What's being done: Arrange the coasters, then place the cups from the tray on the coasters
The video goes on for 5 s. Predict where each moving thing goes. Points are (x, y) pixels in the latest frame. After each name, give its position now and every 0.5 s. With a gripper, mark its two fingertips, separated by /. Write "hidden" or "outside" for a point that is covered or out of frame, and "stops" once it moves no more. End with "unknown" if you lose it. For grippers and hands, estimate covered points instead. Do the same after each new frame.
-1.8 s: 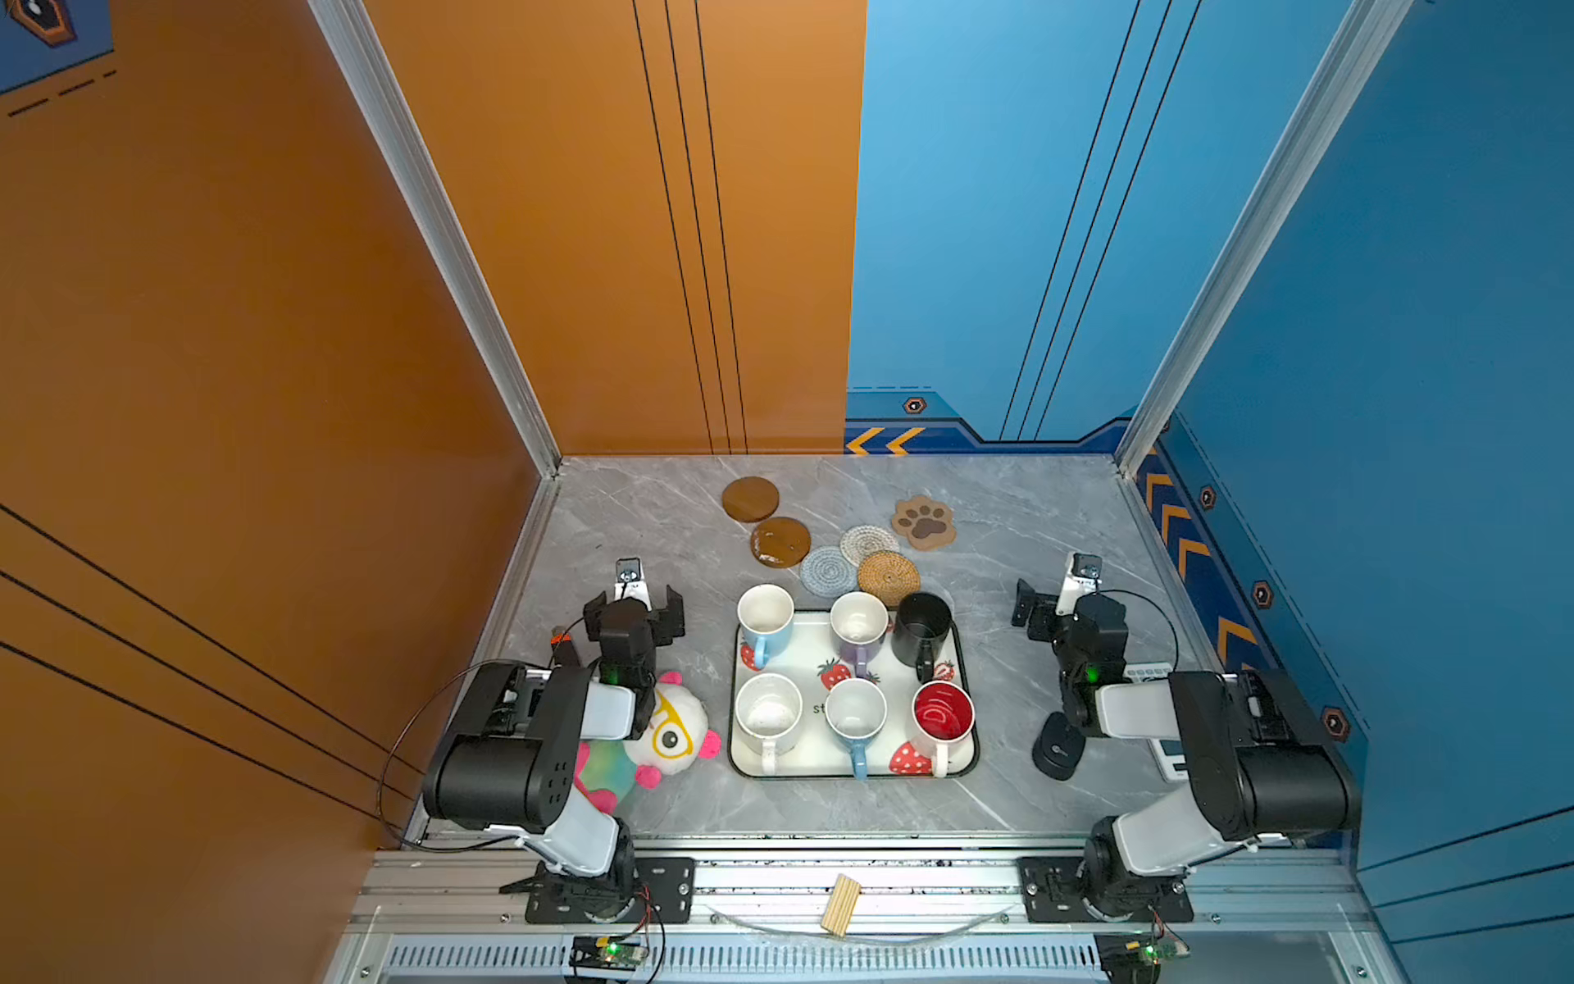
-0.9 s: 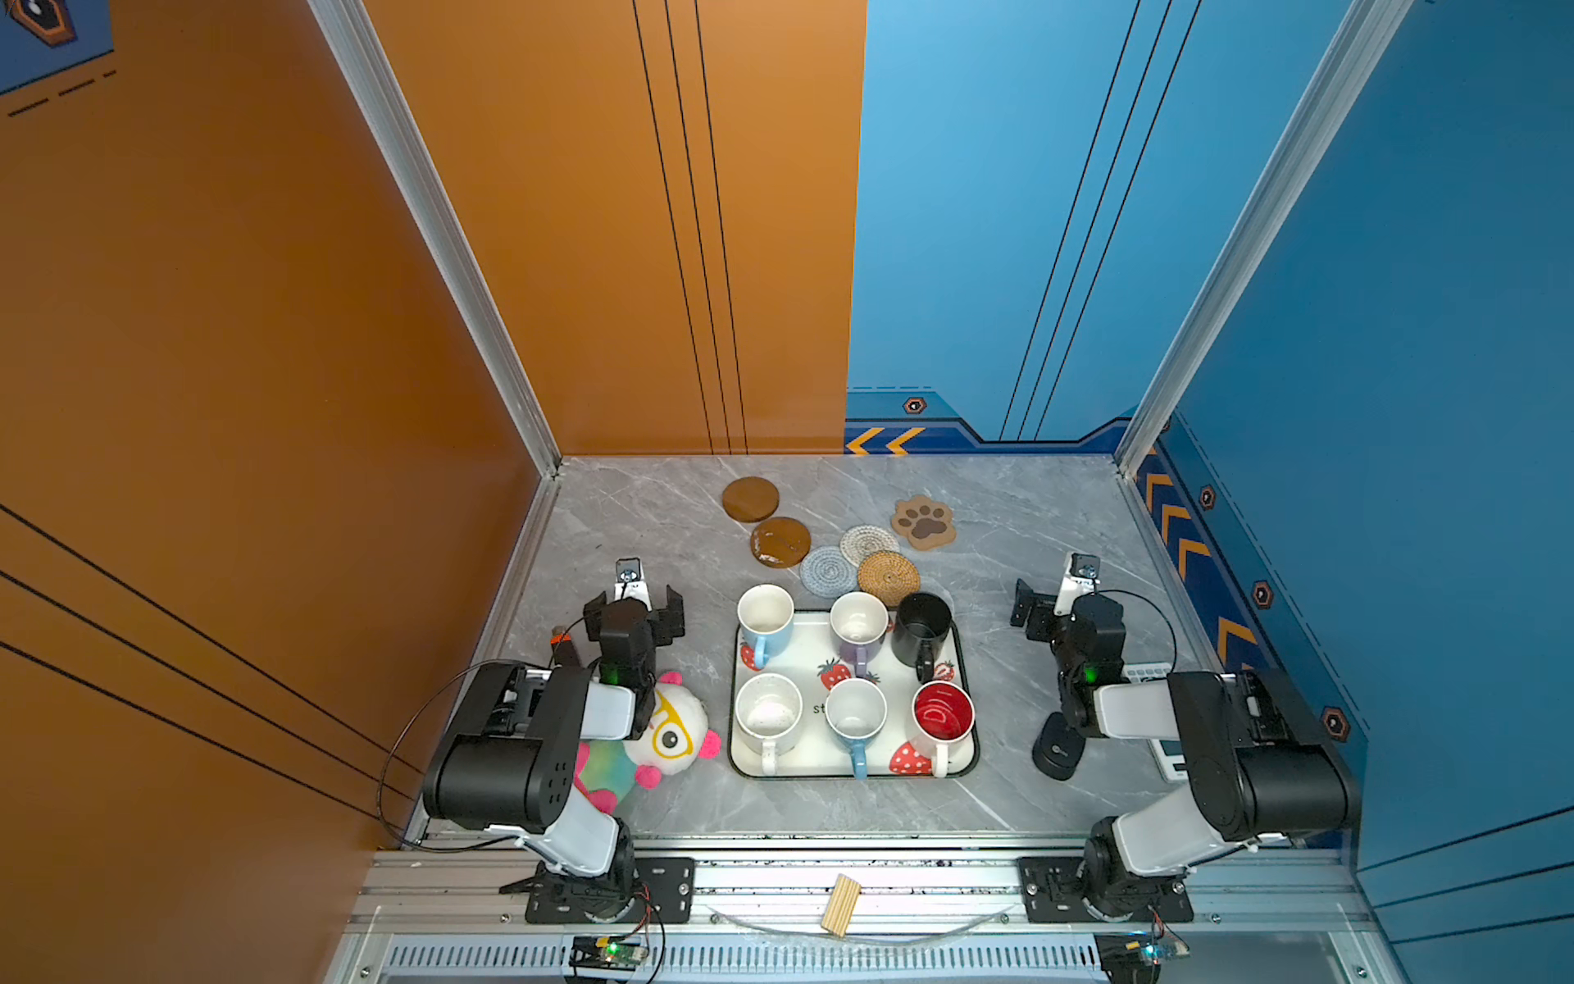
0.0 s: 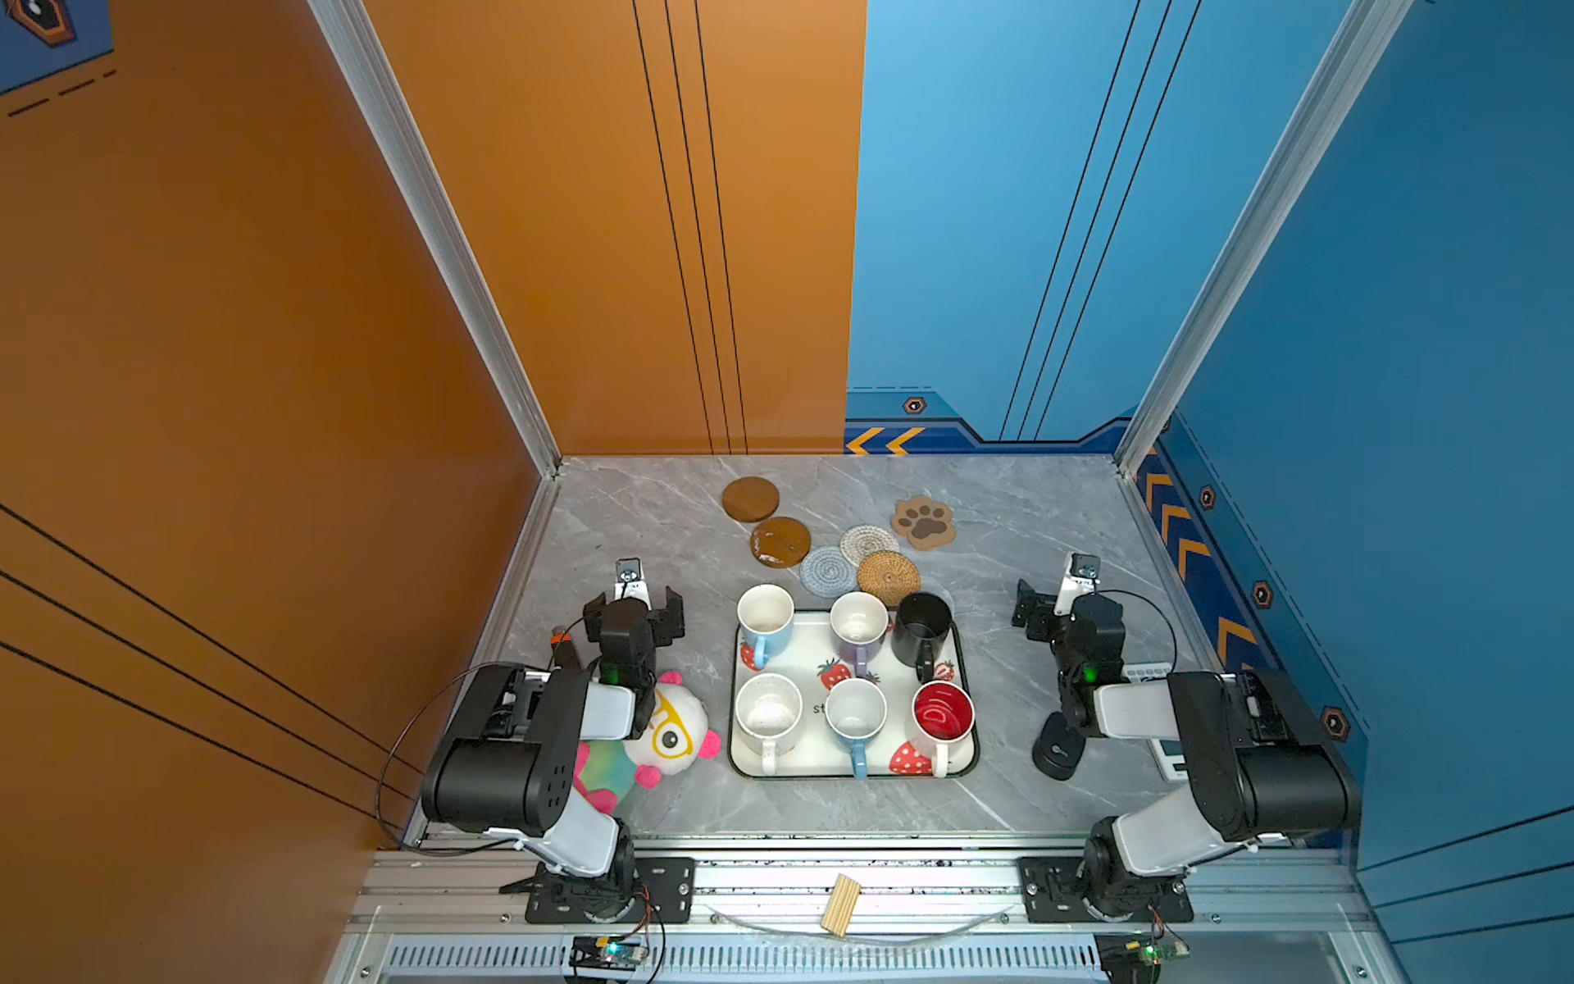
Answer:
paw-shaped cork coaster: (922, 522) (922, 522) (922, 522) (922, 522) (923, 522) (925, 524) (927, 524) (925, 524) (930, 524) (949, 524) (970, 529)
robot's left gripper: (609, 596)/(668, 591) (631, 543)/(696, 543) (718, 549)/(777, 560) (753, 543)/(811, 558) (759, 536)/(817, 551) (762, 533)/(820, 550) (764, 526)/(823, 544) (763, 523)/(823, 541) (761, 524)/(822, 542) (760, 521)/(820, 540) (752, 514)/(814, 535)
robot's right gripper: (1024, 584)/(1082, 591) (1028, 511)/(1088, 517) (928, 489)/(974, 486) (881, 501)/(923, 497) (884, 513)/(926, 511) (889, 512)/(932, 513) (896, 511)/(937, 512) (892, 516)/(935, 513) (899, 520)/(941, 517) (915, 517)/(952, 518) (940, 520)/(977, 524)

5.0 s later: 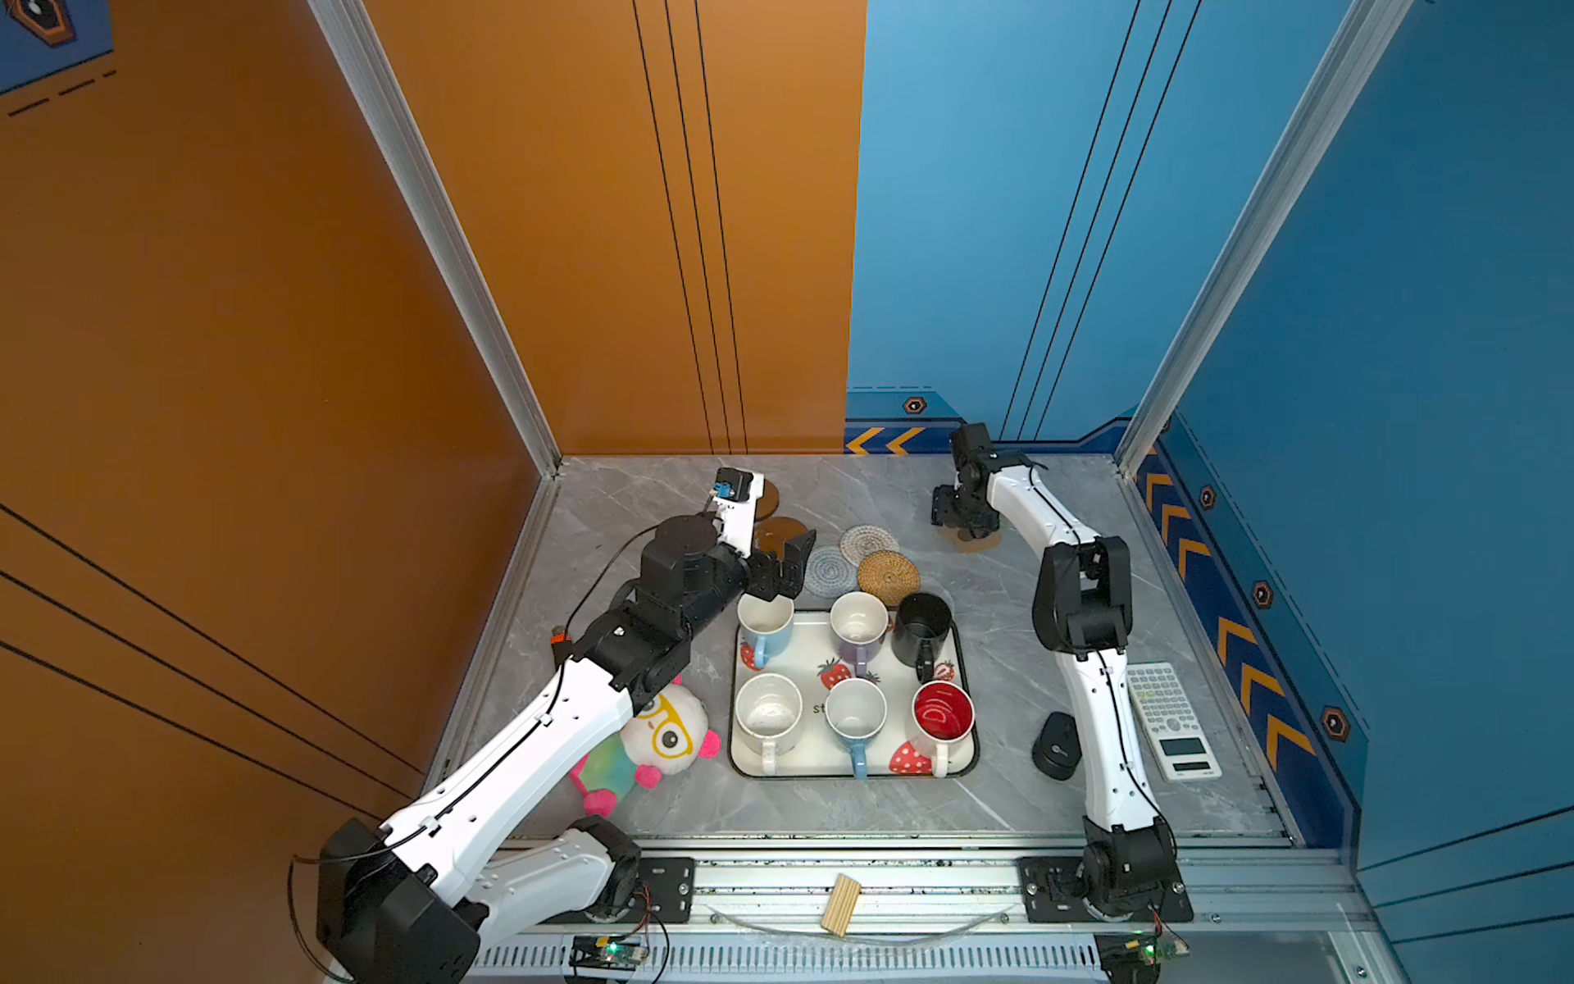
robot's left gripper: (752, 515)/(815, 536) (742, 503)/(807, 524) (735, 504)/(802, 526) (747, 472)/(815, 492) (766, 420)/(823, 433) (730, 451)/(780, 448) (749, 471)/(796, 466) (752, 480)/(799, 476) (740, 487)/(788, 491) (728, 494)/(777, 499) (722, 500)/(767, 504)
robot's right gripper: (939, 519)/(976, 523) (951, 524)/(988, 530) (961, 528)/(999, 536) (964, 523)/(1002, 534) (951, 470)/(992, 485) (948, 496)/(986, 515) (933, 511)/(973, 530) (935, 508)/(975, 526) (935, 508)/(975, 527) (933, 509)/(973, 527) (921, 512)/(961, 529)

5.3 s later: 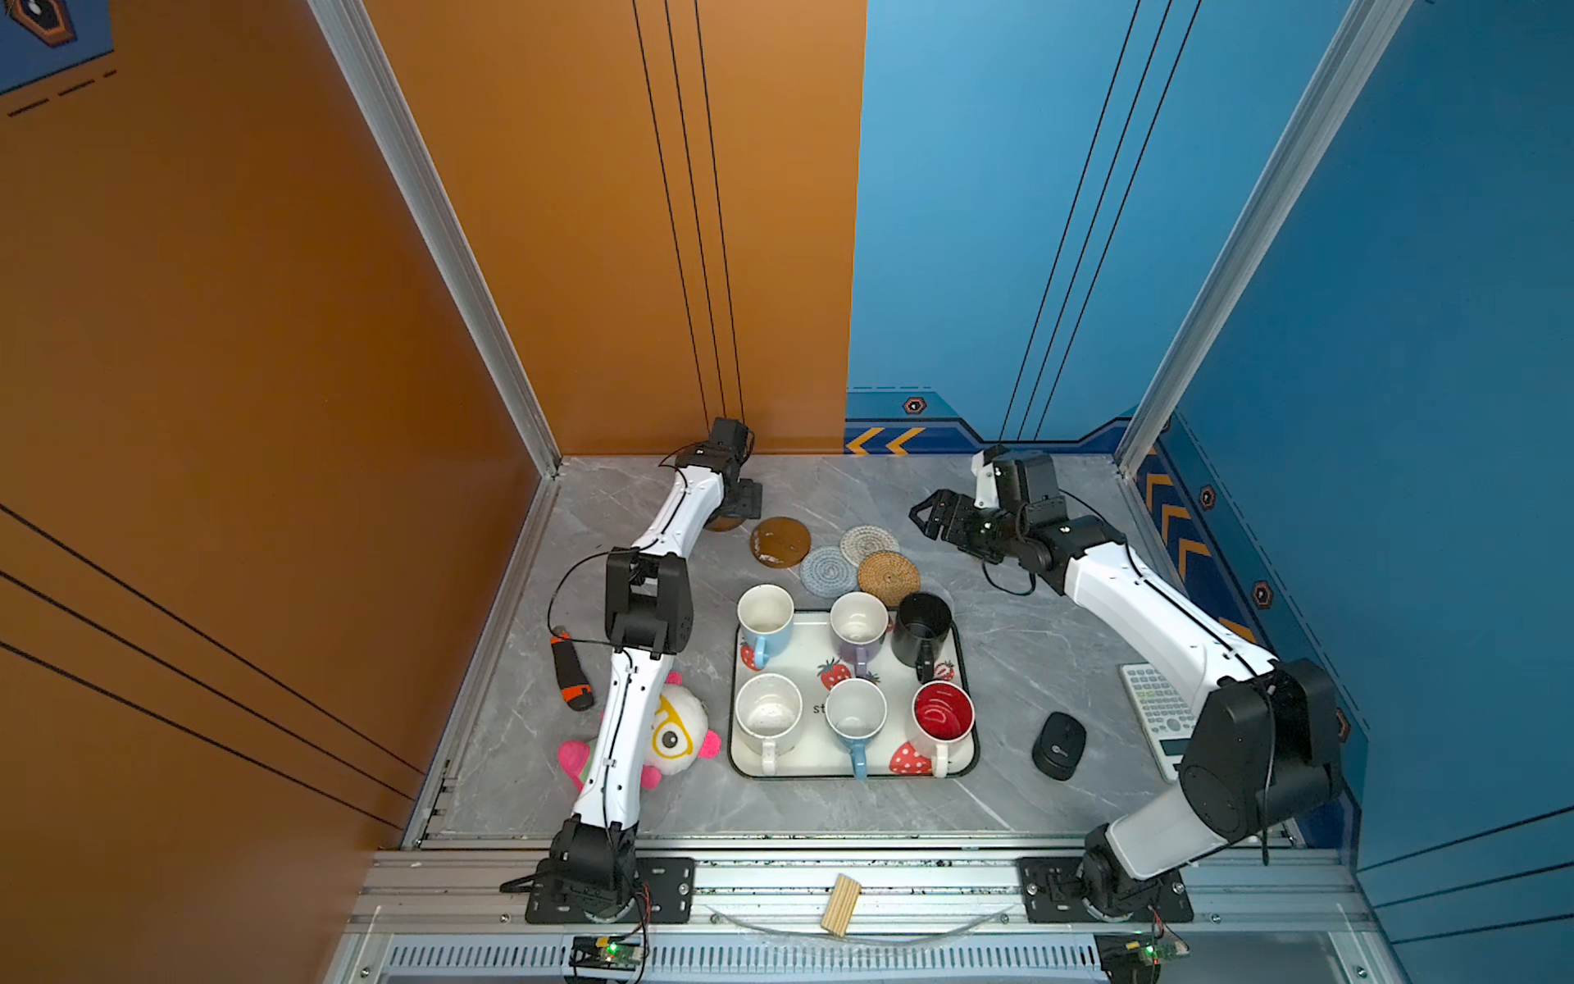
round brown wooden coaster: (718, 509) (717, 510) (716, 511) (716, 512) (718, 512) (718, 512) (717, 516) (714, 525) (711, 534) stops
robot's left gripper: (706, 508)/(751, 510) (696, 531)/(740, 533) (710, 516)/(754, 516) (708, 475)/(740, 471) (720, 476)/(750, 466) (728, 466)/(754, 453) (732, 474)/(758, 461) (727, 494)/(757, 485) (723, 509)/(755, 505) (719, 486)/(755, 485) (736, 490)/(776, 495)
robot's right gripper: (914, 514)/(954, 531) (908, 515)/(948, 532) (881, 493)/(904, 504) (805, 477)/(806, 478) (811, 492)/(812, 493) (821, 492)/(822, 492) (824, 488)/(825, 489) stops

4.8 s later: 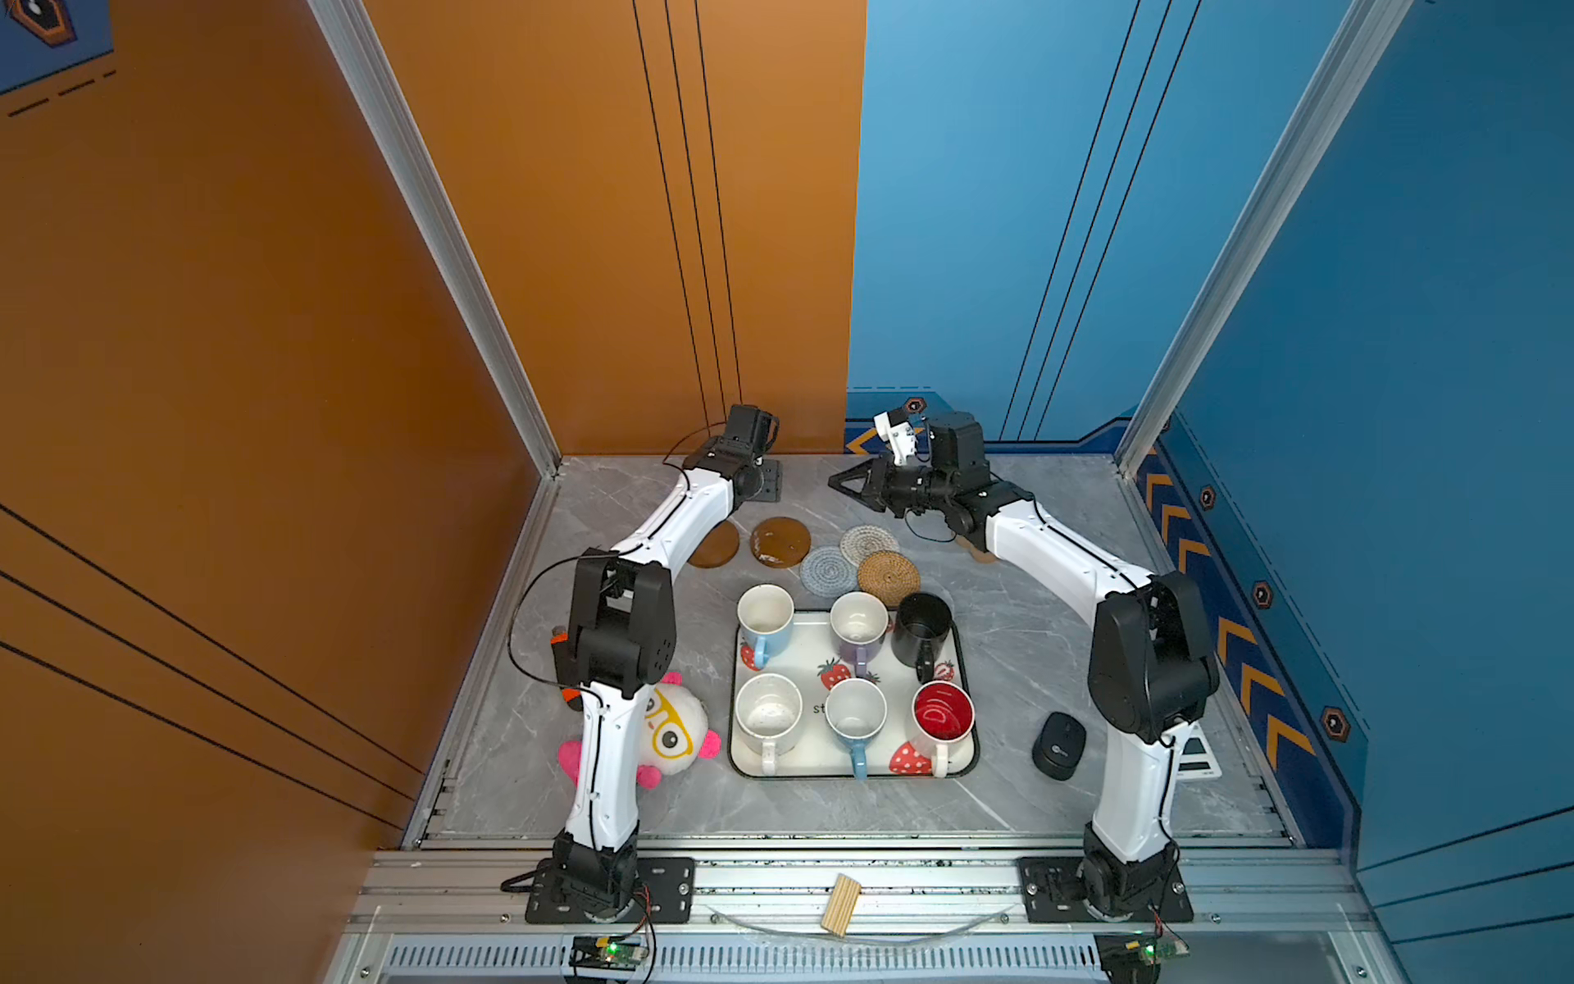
robot's left gripper: (732, 479)/(771, 481) (723, 501)/(765, 508) (708, 513)/(754, 524) (705, 514)/(754, 525) (698, 506)/(749, 519) (700, 521)/(749, 536) (694, 537)/(740, 548) (698, 542)/(737, 550) (694, 537)/(733, 543) (703, 528)/(742, 536) (741, 493)/(785, 504)
robot's right gripper: (831, 481)/(832, 482) (837, 486)/(845, 494) (846, 492)/(861, 504) (856, 492)/(878, 504) (870, 491)/(898, 505) (883, 495)/(913, 510) (883, 492)/(912, 507) (880, 493)/(909, 509) (878, 494)/(906, 511) stops

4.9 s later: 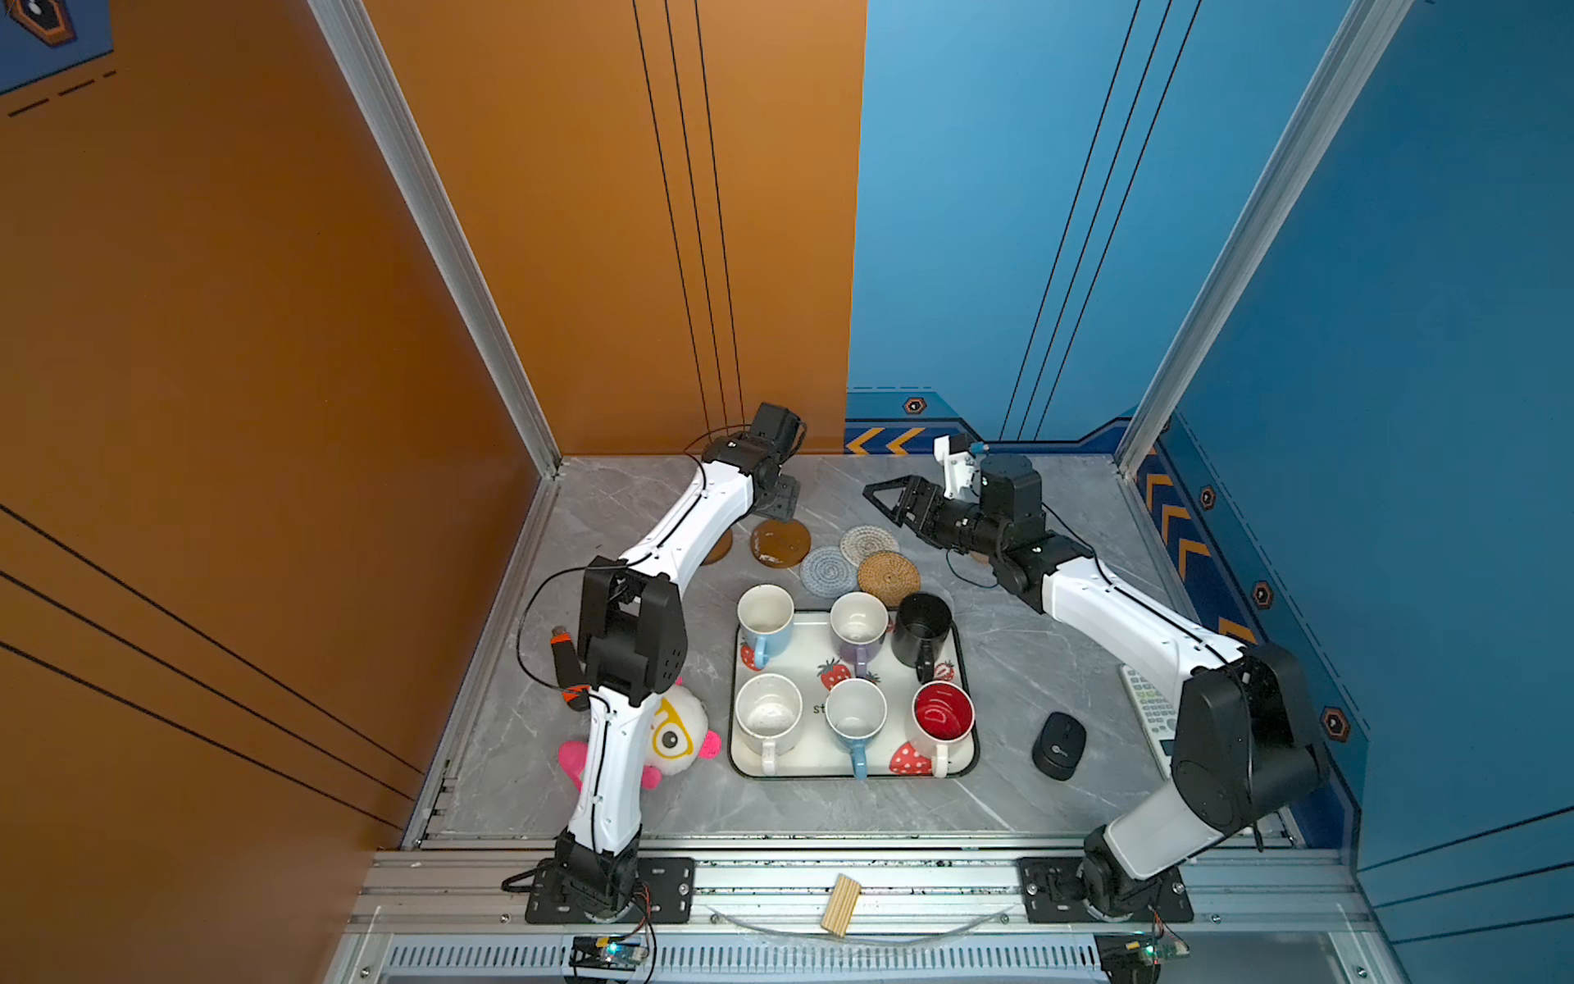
robot's left gripper: (736, 494)/(780, 505) (775, 477)/(821, 491) (792, 485)/(840, 503) (799, 501)/(844, 522) (788, 508)/(832, 529) (773, 517)/(816, 536) (763, 521)/(804, 537) (754, 521)/(795, 537) (743, 520)/(784, 536) (741, 505)/(783, 520) (782, 486)/(813, 496)
robot's right gripper: (868, 491)/(894, 508) (868, 494)/(895, 511) (882, 490)/(909, 506) (899, 496)/(927, 513) (900, 496)/(927, 514) (900, 496)/(927, 514) (899, 497)/(926, 515) (897, 498)/(924, 516) (893, 500)/(920, 517) (891, 501)/(919, 518) (905, 479)/(913, 484)

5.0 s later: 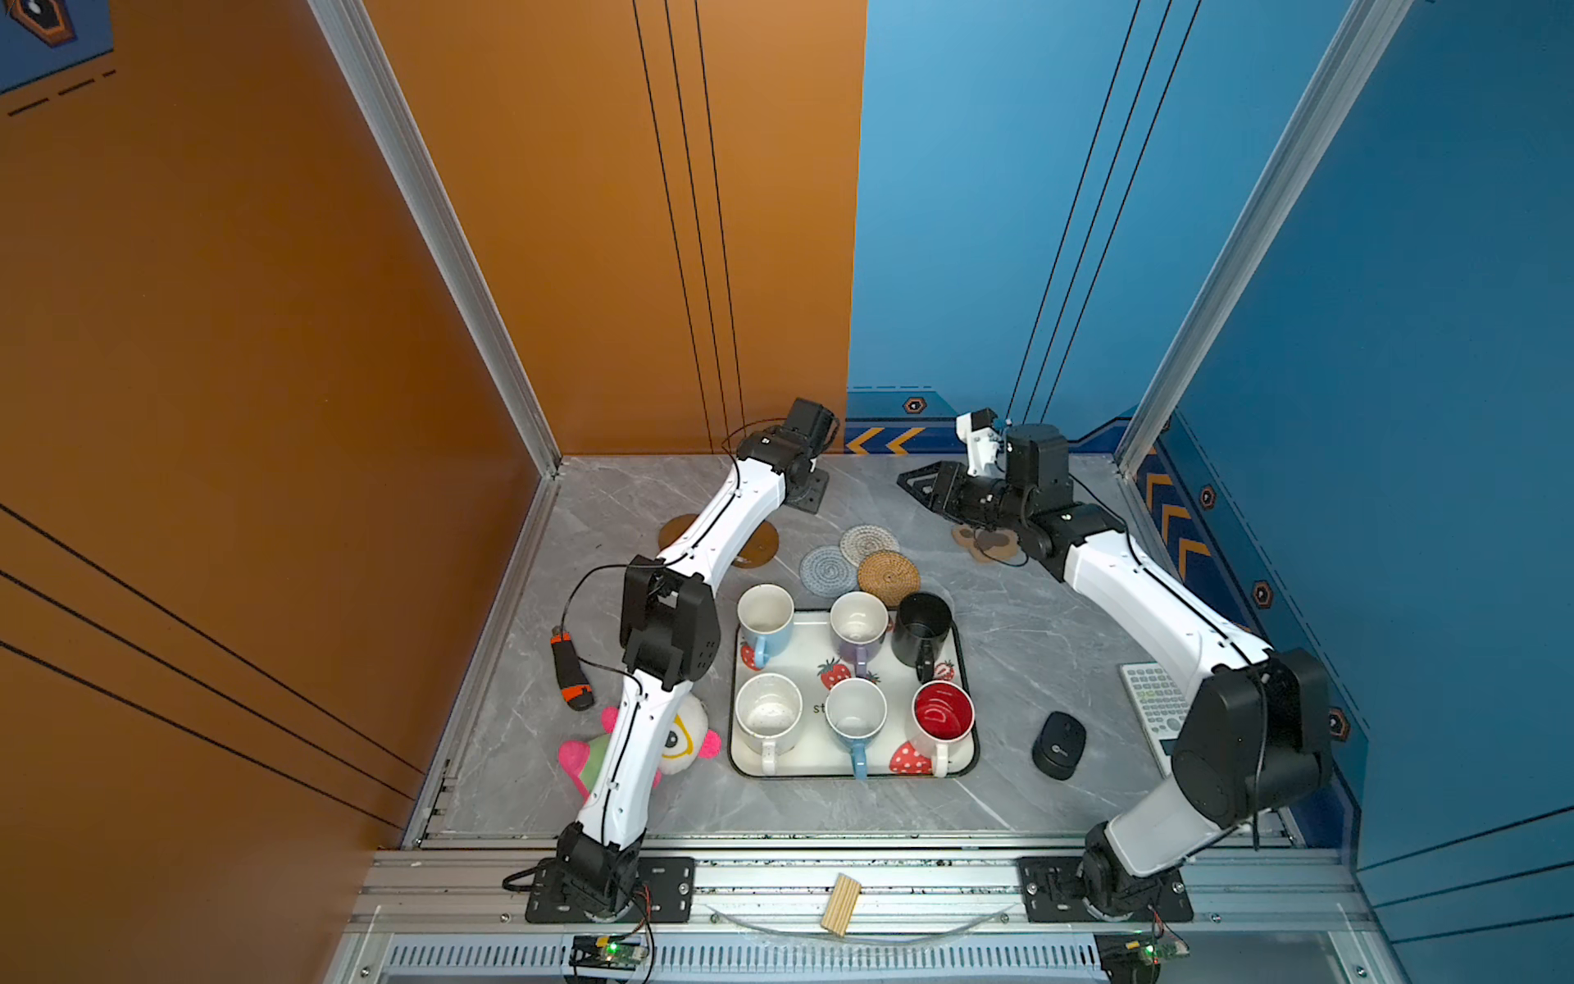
light blue woven coaster: (829, 571) (829, 571) (829, 571) (823, 566) (811, 554) (804, 541) stops
robot's left gripper: (777, 485)/(810, 496) (830, 527)/(832, 528) (834, 559)/(835, 559) (830, 567)/(830, 567) (808, 552)/(809, 552) (806, 538)/(806, 538) (805, 534)/(805, 534) (815, 503)/(817, 503) (856, 504)/(858, 504) (866, 524)/(867, 524) (871, 532)/(872, 532)
robot's right gripper: (902, 480)/(914, 487) (908, 513)/(909, 514) (899, 554)/(900, 554) (893, 578)/(894, 579) stops

